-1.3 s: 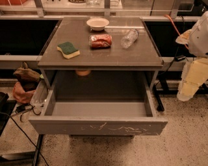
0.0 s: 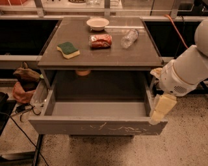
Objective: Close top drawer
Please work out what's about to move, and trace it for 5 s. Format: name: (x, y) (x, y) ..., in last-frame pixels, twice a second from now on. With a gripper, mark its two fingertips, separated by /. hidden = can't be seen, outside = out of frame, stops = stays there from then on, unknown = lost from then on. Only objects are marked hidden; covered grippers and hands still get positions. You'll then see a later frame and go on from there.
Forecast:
gray scratched drawer: (98, 102) (98, 102) (98, 102) (98, 102) (98, 102) (99, 101) (99, 98) (99, 97) (99, 95) (99, 91) (99, 89)
orange round container: (83, 71) (83, 71) (83, 71) (83, 71) (83, 71) (83, 71) (83, 68) (84, 67) hidden hidden hidden
robot gripper with yellow fingers: (151, 72)/(153, 123) (143, 90)/(144, 140) (135, 106)/(137, 155) (130, 119)/(134, 165) (127, 127)/(133, 165) (123, 130)/(128, 165) (122, 126)/(123, 164) (121, 124)/(120, 164) (120, 118)/(119, 157) (120, 108)/(118, 145) (121, 103)/(119, 139)

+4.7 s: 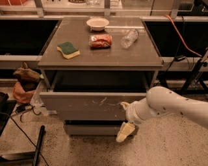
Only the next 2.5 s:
gray scratched drawer: (99, 89) (99, 89) (99, 86) (100, 85) stops
robot gripper with yellow fingers: (121, 103)/(119, 140) (122, 99)/(120, 136) (124, 89)/(121, 124) (123, 88)/(120, 123) (121, 87)/(118, 120) (137, 90)/(127, 127)

